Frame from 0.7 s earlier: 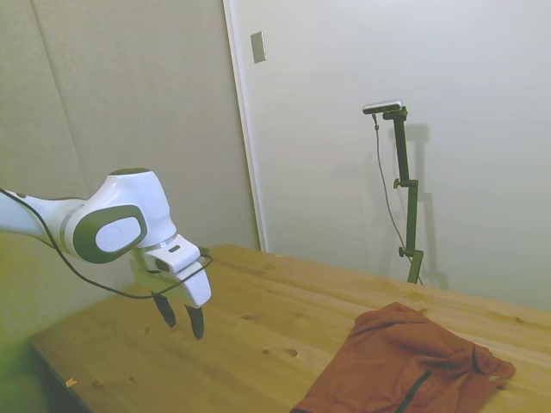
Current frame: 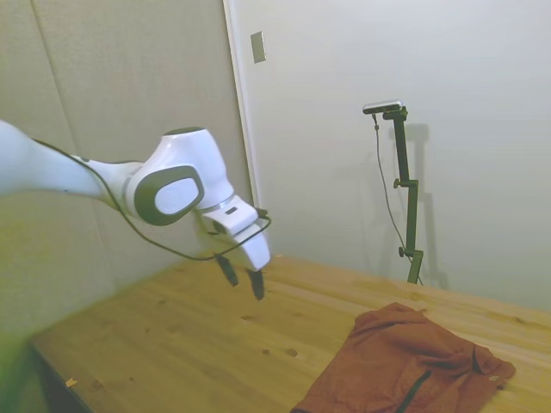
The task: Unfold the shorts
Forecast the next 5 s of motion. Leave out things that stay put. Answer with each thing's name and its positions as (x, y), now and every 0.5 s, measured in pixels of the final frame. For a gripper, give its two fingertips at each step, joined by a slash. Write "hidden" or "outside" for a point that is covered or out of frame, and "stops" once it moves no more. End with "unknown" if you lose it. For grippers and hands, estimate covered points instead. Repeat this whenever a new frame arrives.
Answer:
rust-red shorts: (405, 368) (405, 368) (405, 368) (405, 368) (405, 368) (405, 368) (405, 366) (402, 361) (385, 354) (387, 359) (387, 359)
gripper: (264, 295)/(241, 282) (372, 294)/(346, 274) (455, 339)/(426, 309) (476, 364)/(449, 330) (478, 371)/(453, 337) (474, 369)/(458, 348) (460, 344)/(458, 341) (408, 283)/(408, 283) (298, 253)/(298, 253) (282, 272)/(282, 272) (342, 275)/(333, 274)

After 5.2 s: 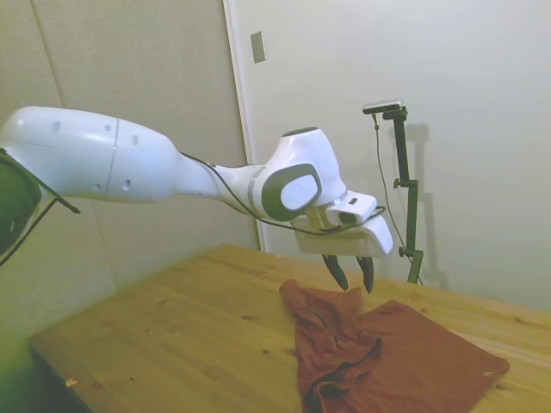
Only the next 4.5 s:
rust-red shorts: (387, 359) (387, 359) (387, 359) (387, 359) (387, 359) (379, 357) (371, 355) (358, 353) (325, 360) (320, 360)
gripper: (369, 291)/(352, 288) (396, 337)/(356, 328) (397, 348)/(358, 339) (391, 349)/(359, 341) (378, 342)/(366, 339) (366, 332)/(366, 332) (308, 299)/(308, 299) (243, 320)/(243, 320) (190, 372)/(190, 372) (193, 364)/(182, 365)

